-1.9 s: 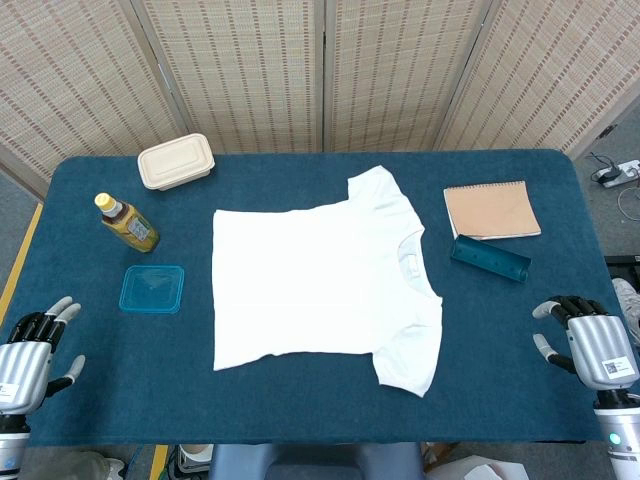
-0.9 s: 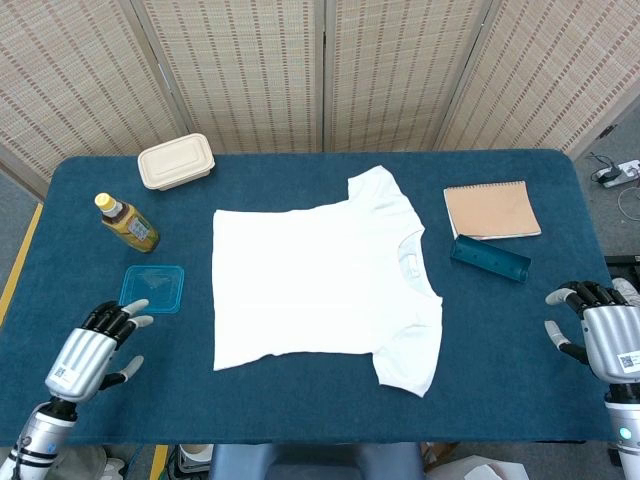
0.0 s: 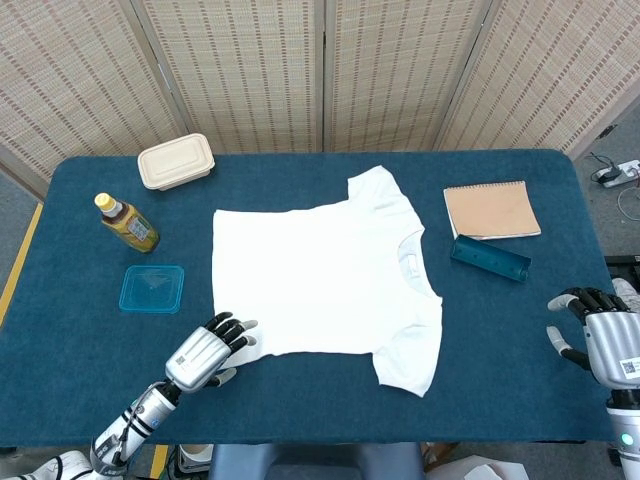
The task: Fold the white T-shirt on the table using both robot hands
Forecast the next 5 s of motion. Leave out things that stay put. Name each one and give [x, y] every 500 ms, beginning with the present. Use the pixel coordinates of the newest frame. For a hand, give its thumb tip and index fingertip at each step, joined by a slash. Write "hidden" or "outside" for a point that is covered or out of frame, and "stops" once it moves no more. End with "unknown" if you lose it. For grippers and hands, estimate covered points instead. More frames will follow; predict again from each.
left robot hand: [234, 371]/[255, 342] [237, 371]/[255, 343] [230, 371]/[248, 343] [226, 367]/[241, 343] [224, 360]/[235, 344] [227, 351]/[235, 346] [230, 350]/[238, 345] [228, 353]/[236, 348] stops
right robot hand: [549, 328]/[549, 307] [551, 329]/[552, 308] [552, 330]/[553, 310] [553, 331]/[554, 310] [553, 331]/[554, 310] [534, 337]/[532, 316] [477, 354]/[468, 334] [451, 367]/[437, 343] [445, 364]/[430, 342] [436, 361]/[420, 339] [427, 352]/[414, 339]

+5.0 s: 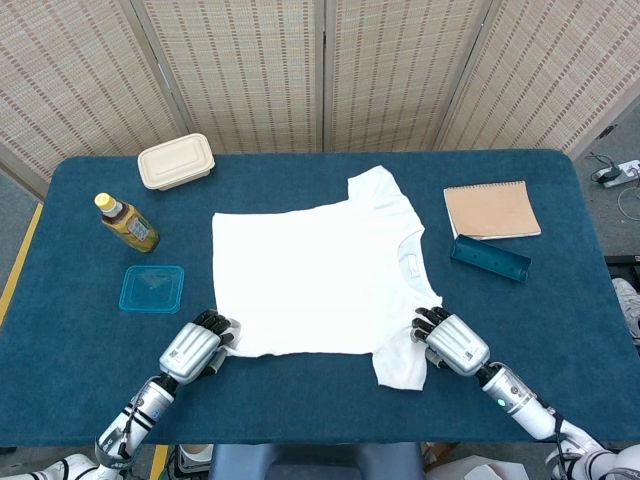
white T-shirt: [328, 281] [327, 282] [319, 295] [308, 321] [304, 346] [304, 345] [303, 340] [304, 336] [305, 330] [305, 327] [305, 324]
left robot hand: [225, 351]/[233, 347] [218, 348]/[225, 343] [192, 356]/[200, 349] [157, 381]/[165, 373] [135, 405]/[144, 399] [137, 396]/[145, 390] [163, 366]/[170, 358] [185, 334]/[192, 325] [197, 309]/[203, 300] [196, 301]/[203, 292] [193, 297]/[200, 289]
right robot hand: [427, 352]/[414, 339] [425, 355]/[415, 345] [431, 365]/[420, 356] [446, 387]/[435, 377] [461, 418]/[450, 408] [458, 409]/[447, 400] [450, 388]/[441, 379] [440, 365]/[432, 355] [430, 341]/[422, 333] [416, 327]/[408, 318] [405, 317]/[397, 309]

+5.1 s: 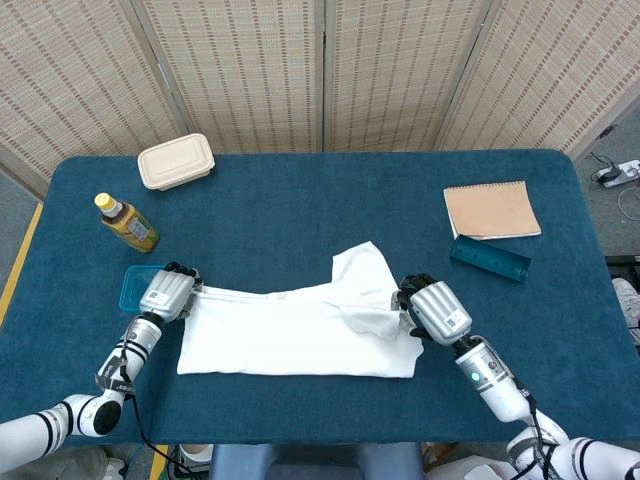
left robot hand: [193, 296]/[200, 288] [191, 294]/[198, 285] [185, 296]/[194, 256] [178, 299]/[187, 259] [173, 303]/[181, 262] [172, 305]/[180, 263] [172, 303]/[179, 260] [170, 304]/[176, 261] [167, 305]/[172, 262] [163, 304]/[168, 261] [158, 301]/[161, 257]
right robot hand: [403, 315]/[395, 307] [396, 302]/[387, 294] [395, 292]/[386, 284] [392, 288]/[383, 280] [394, 281]/[386, 273] [393, 279]/[385, 271] [397, 292]/[375, 240] [405, 313]/[372, 262] [397, 316]/[374, 285] [388, 303]/[376, 288] [384, 279]/[380, 267]

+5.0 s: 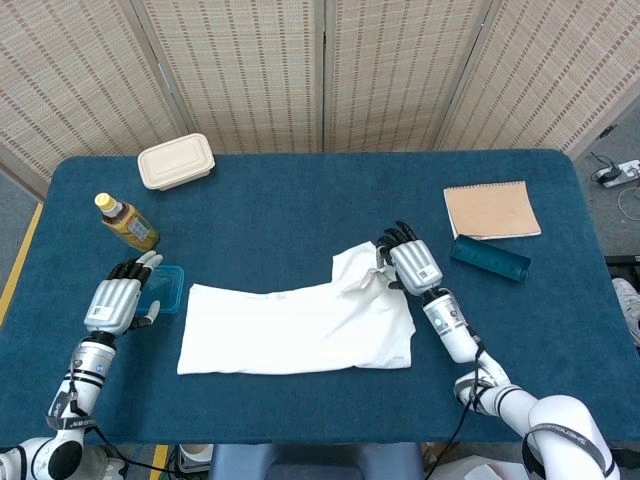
left robot hand: [158, 301]/[161, 257] [150, 303]/[153, 258] [144, 305]/[148, 259] [147, 309]/[152, 263] [148, 313]/[152, 266] [148, 314]/[152, 268] [147, 314]/[151, 267] [148, 314]/[153, 267] [151, 312]/[156, 266] [155, 310]/[164, 266] [162, 312]/[179, 274]
right robot hand: [384, 279]/[380, 267] [371, 266]/[362, 233] [378, 285]/[363, 240] [408, 352]/[401, 331] [414, 372]/[407, 355] [409, 371]/[403, 356] [406, 366]/[404, 356] [411, 364]/[411, 356] [422, 369]/[408, 341] [438, 356]/[408, 297] [449, 331]/[426, 267]

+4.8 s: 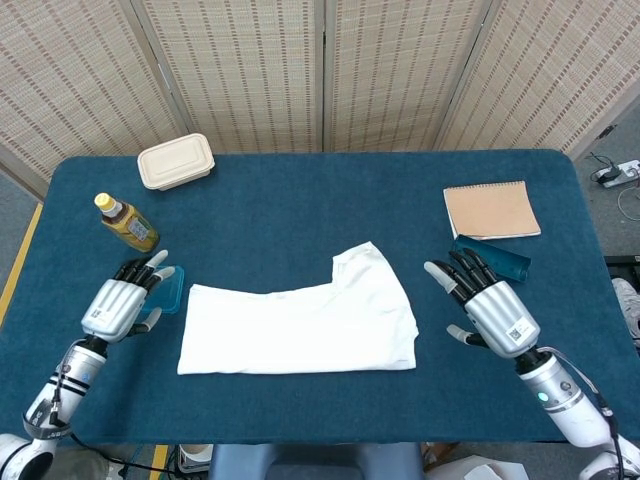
white T-shirt: [304, 321] [304, 321] [304, 321] [304, 321] [304, 321] [305, 321] [307, 321] [306, 321] [277, 317] [248, 314] [256, 314]
left robot hand: [159, 309]/[174, 270] [165, 316]/[187, 281] [166, 320]/[191, 287] [174, 324]/[201, 295] [186, 328]/[215, 298] [191, 330]/[218, 302] [205, 322]/[217, 310] [203, 320]/[212, 314] [158, 314]/[170, 301] [126, 307]/[137, 291] [165, 303]/[176, 290]
right robot hand: [449, 328]/[425, 265] [449, 335]/[427, 271] [450, 337]/[429, 274] [451, 337]/[431, 275] [455, 336]/[436, 274] [460, 334]/[443, 273] [462, 332]/[446, 272] [461, 329]/[446, 273] [454, 328]/[439, 272] [453, 326]/[437, 271] [466, 324]/[454, 269]

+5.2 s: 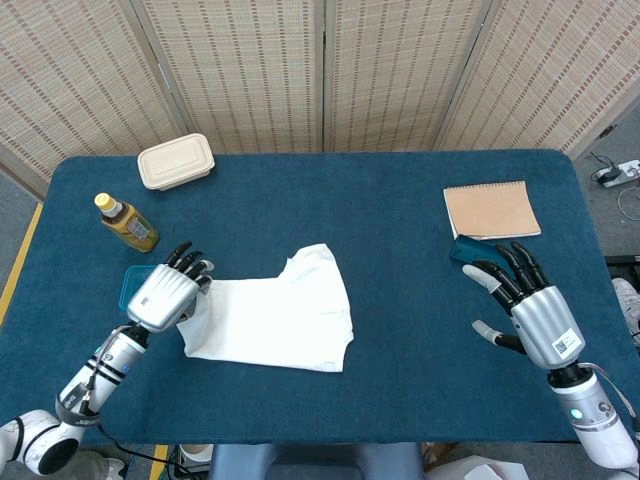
white T-shirt: [268, 314] [289, 314] [294, 314] stops
left robot hand: [196, 301]/[207, 290] [262, 310]/[277, 294] [300, 318]/[315, 301] [322, 320]/[335, 302] [337, 315]/[351, 288] [329, 335]/[351, 293] [311, 352]/[321, 305] [327, 350]/[319, 316] [334, 382]/[328, 348] [269, 357]/[270, 310] [190, 332]/[194, 276]
right robot hand: [474, 323]/[464, 268] [489, 320]/[482, 264] [495, 321]/[489, 266] [500, 322]/[495, 266] [503, 322]/[498, 266] [502, 322]/[497, 266] [499, 323]/[493, 267] [497, 323]/[491, 268] [497, 324]/[490, 271] [502, 329]/[492, 277] [509, 331]/[497, 284]

